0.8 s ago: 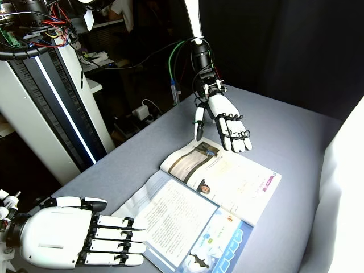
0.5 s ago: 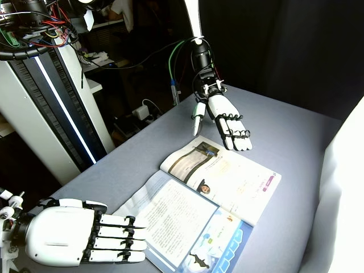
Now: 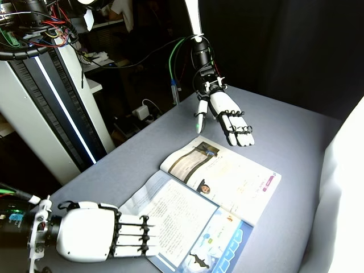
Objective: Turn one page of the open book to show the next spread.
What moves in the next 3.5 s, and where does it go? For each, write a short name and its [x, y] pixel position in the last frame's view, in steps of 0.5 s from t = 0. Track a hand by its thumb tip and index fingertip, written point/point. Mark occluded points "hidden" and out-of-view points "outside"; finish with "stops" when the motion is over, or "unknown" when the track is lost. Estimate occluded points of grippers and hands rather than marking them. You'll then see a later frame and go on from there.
printed book page: [184, 225] [196, 213] [211, 196] [228, 180] [223, 175] [221, 177] stops
left robot hand: [117, 210]/[159, 221] [133, 197]/[174, 208] [152, 181]/[192, 190] [168, 139]/[208, 136] [155, 94]/[188, 75] [144, 102]/[182, 85] [130, 136]/[176, 132] [111, 177]/[152, 195]
right robot hand: [198, 133]/[233, 145] [199, 133]/[231, 145] [198, 133]/[227, 146] [202, 131]/[231, 143] [195, 125]/[230, 143] [201, 125]/[234, 139] [203, 124]/[238, 133] [200, 125]/[239, 131]

